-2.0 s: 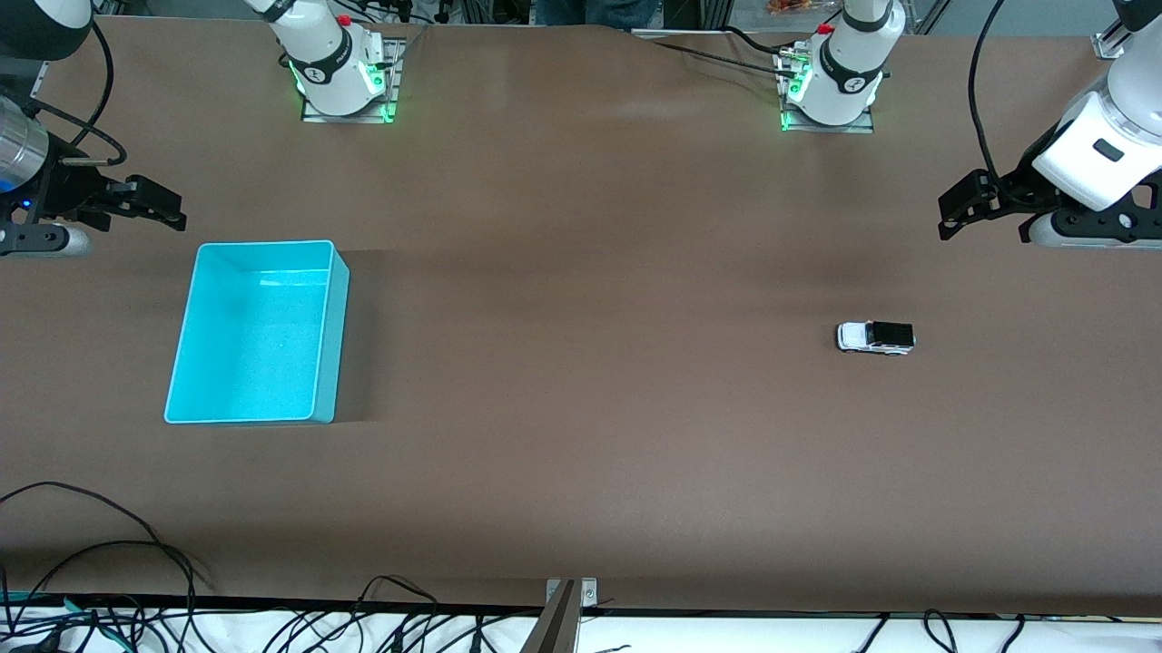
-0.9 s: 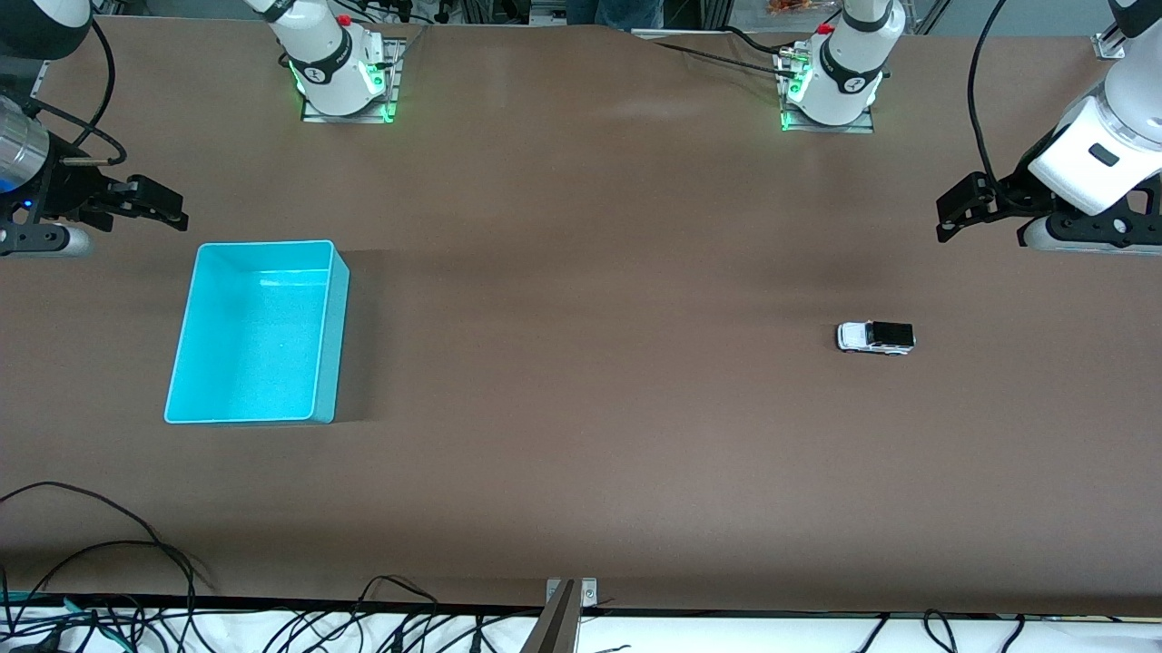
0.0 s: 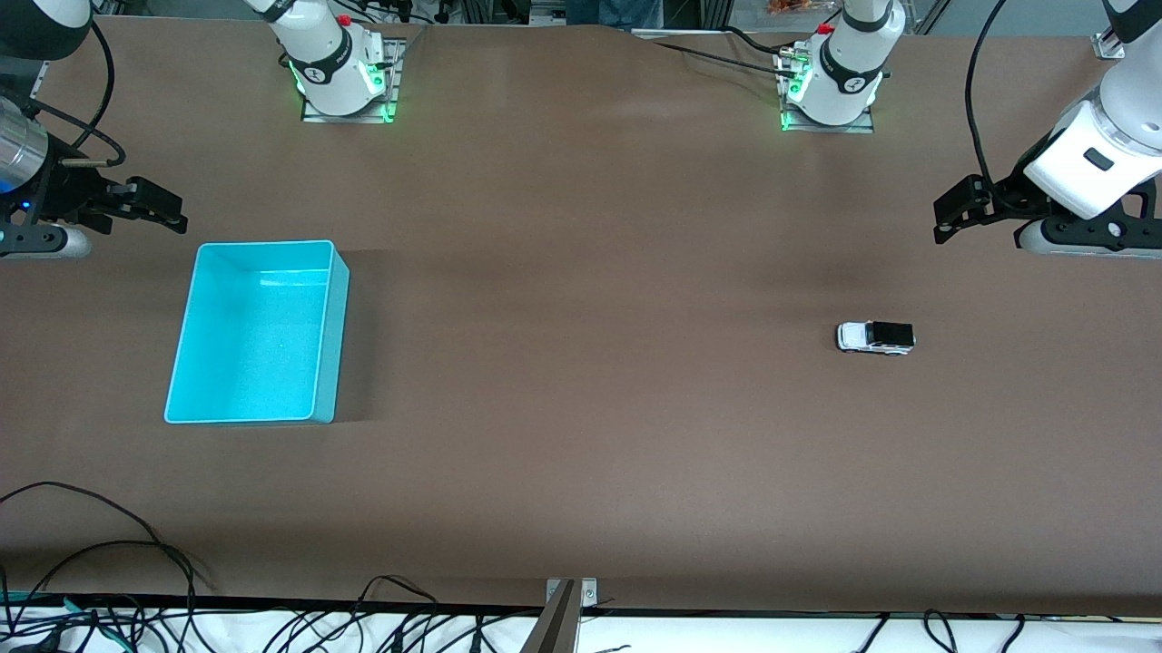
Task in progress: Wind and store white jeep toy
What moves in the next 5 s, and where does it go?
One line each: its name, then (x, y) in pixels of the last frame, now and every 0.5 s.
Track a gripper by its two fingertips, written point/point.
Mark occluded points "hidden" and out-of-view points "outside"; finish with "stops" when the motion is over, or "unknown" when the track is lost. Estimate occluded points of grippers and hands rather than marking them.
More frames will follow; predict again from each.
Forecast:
robot's left gripper: (939, 236)/(1013, 240) (938, 235)/(1011, 240) (938, 236)/(1012, 240) (940, 235)/(1014, 240) (948, 234)/(1024, 239) (950, 234)/(1025, 238) (947, 239)/(1021, 242) (931, 252)/(1001, 256) (926, 255)/(996, 259) (932, 259)/(1000, 282) (930, 284)/(980, 329)

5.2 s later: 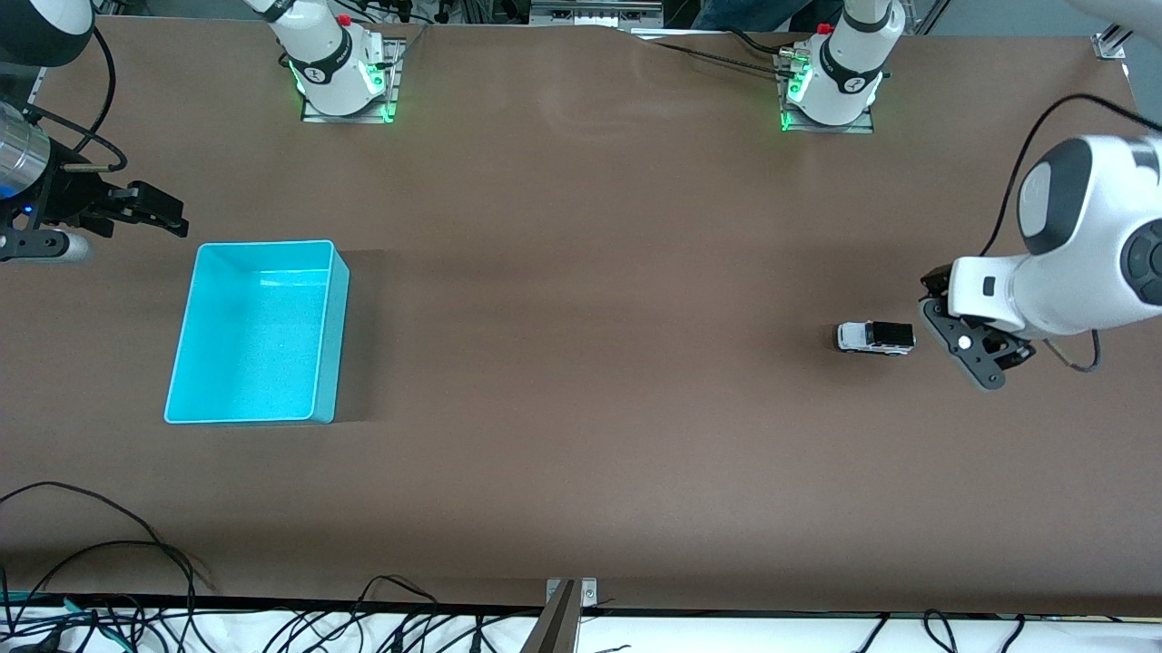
white toy jeep with black roof: (875, 337) (875, 337) (875, 337) (875, 337) (875, 337) (875, 337) (875, 337) (876, 337) (893, 338) (936, 339) (976, 339)
robot's left gripper: (927, 300)/(967, 349) (909, 325)/(931, 376) (905, 328)/(919, 378) (901, 331)/(912, 377) (896, 324)/(905, 371) (884, 317)/(890, 362) (881, 326)/(884, 351) (880, 326)/(882, 351) (897, 326)/(899, 350) (943, 328)/(945, 353) (989, 328)/(993, 352)

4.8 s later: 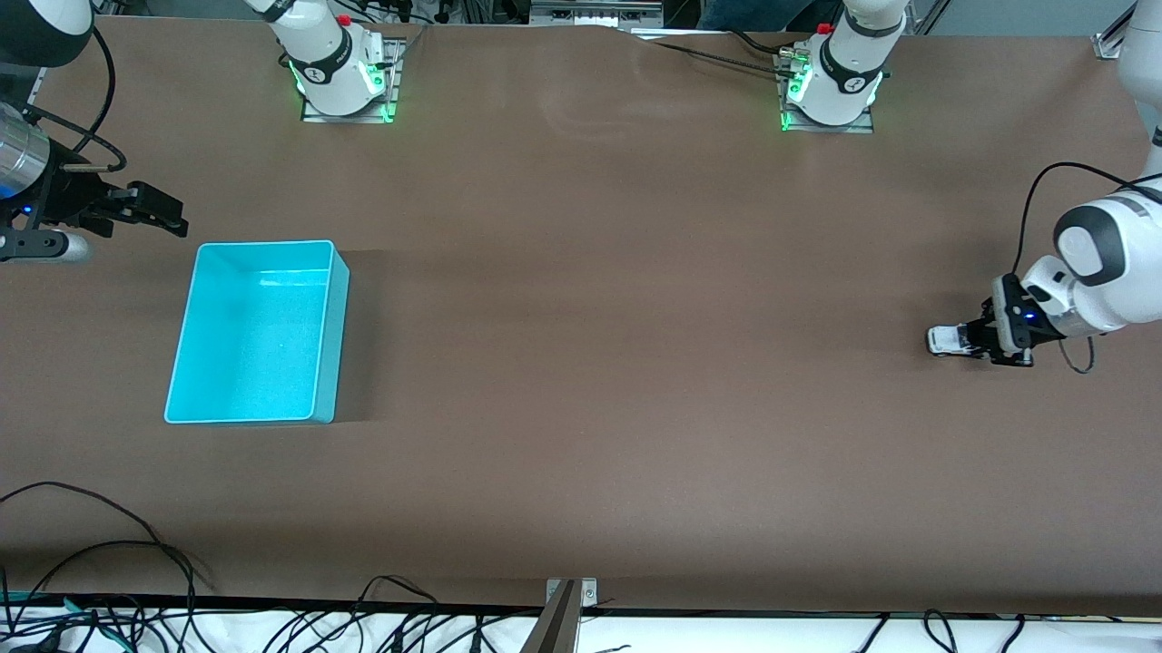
white toy jeep with black roof: (964, 339) (995, 339) (1002, 339) (1013, 337) (1008, 325) (970, 331) (878, 346) (743, 370) (575, 399) (389, 431) (213, 462)
robot's left gripper: (972, 328)/(976, 353) (1001, 328)/(1006, 352) (1009, 327)/(1014, 351) (1022, 326)/(1027, 350) (1008, 301)/(1013, 345) (1002, 299)/(1003, 344) (973, 305)/(970, 351) (936, 307)/(936, 356) (902, 298)/(905, 350) (874, 289)/(881, 341) (861, 281)/(870, 333)

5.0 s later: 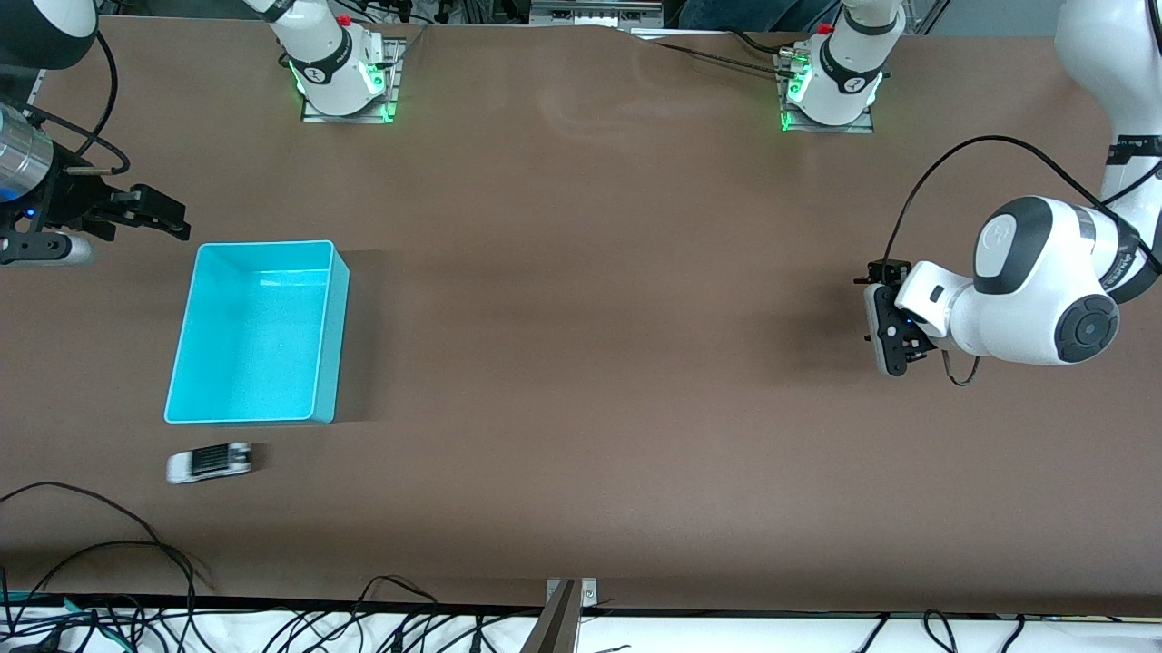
white toy jeep with black roof: (211, 463) (115, 479) stops
robot's left gripper: (860, 281)/(870, 333) (843, 272)/(860, 323) (821, 267)/(847, 315) (795, 272)/(836, 312) (746, 254)/(799, 282) (737, 242)/(797, 257) (759, 253)/(819, 265) (769, 258)/(829, 269) (780, 265)/(840, 274) (782, 260)/(844, 270) (824, 259)/(890, 266)
robot's right gripper: (114, 234)/(183, 233) (100, 252)/(166, 247) (31, 296)/(96, 281) (12, 369)/(78, 344) (11, 439)/(80, 407) (38, 478)/(101, 438) (41, 511)/(104, 467) (56, 517)/(113, 470) (76, 518)/(116, 466) (103, 514)/(132, 463) (100, 506)/(120, 457)

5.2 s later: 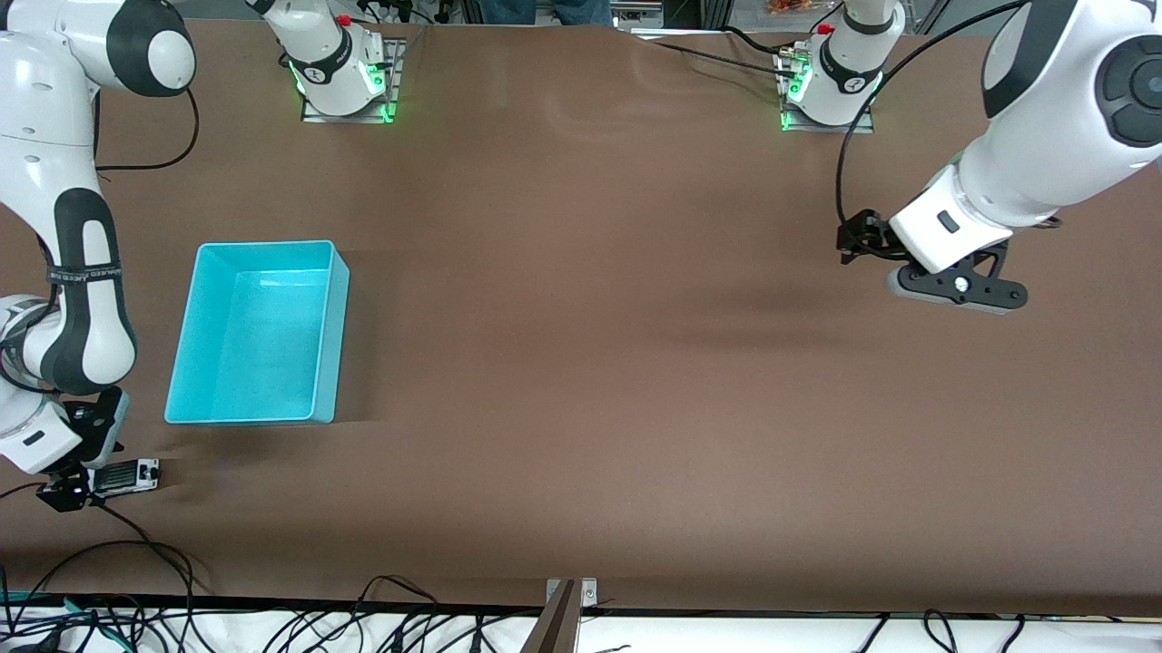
white toy jeep with black roof: (116, 479) (116, 479) (116, 478) (114, 478) (92, 461) (68, 406) (97, 337) (165, 287) (228, 280) (267, 281) (269, 283)
robot's left gripper: (848, 255)/(915, 268) (912, 238)/(984, 256) (948, 194)/(1023, 212) (951, 205)/(1024, 222) (951, 209)/(1024, 226) (955, 210)/(1028, 226) (965, 211)/(1038, 226) (985, 204)/(1060, 217) stops
robot's right gripper: (100, 502)/(117, 452) (116, 495)/(129, 447) (122, 493)/(134, 450) (120, 493)/(126, 466) (96, 485)/(104, 455) (42, 429)/(58, 395) (86, 352)/(106, 319) (147, 296)/(167, 267) (233, 290)/(247, 264) (268, 295)/(277, 270) (264, 296)/(271, 272)

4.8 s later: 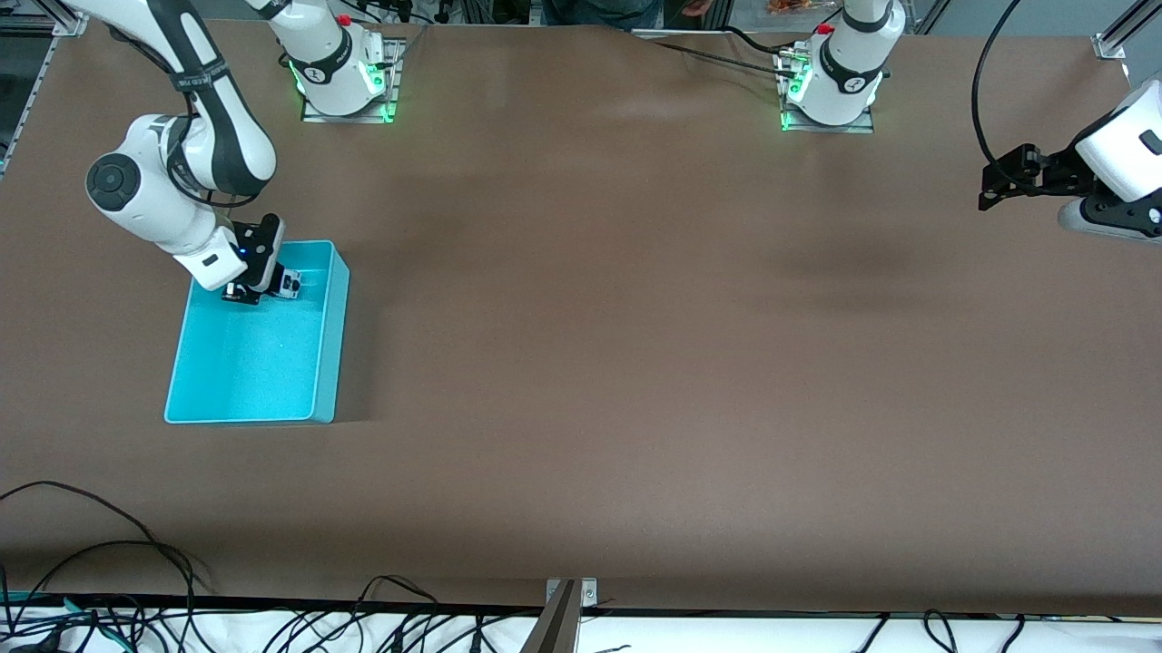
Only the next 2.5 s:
robot's right gripper: (268, 295)/(275, 270) (261, 302)/(271, 267) (221, 318)/(243, 271) (141, 307)/(193, 269) (74, 283)/(143, 272) (71, 278)/(144, 275)

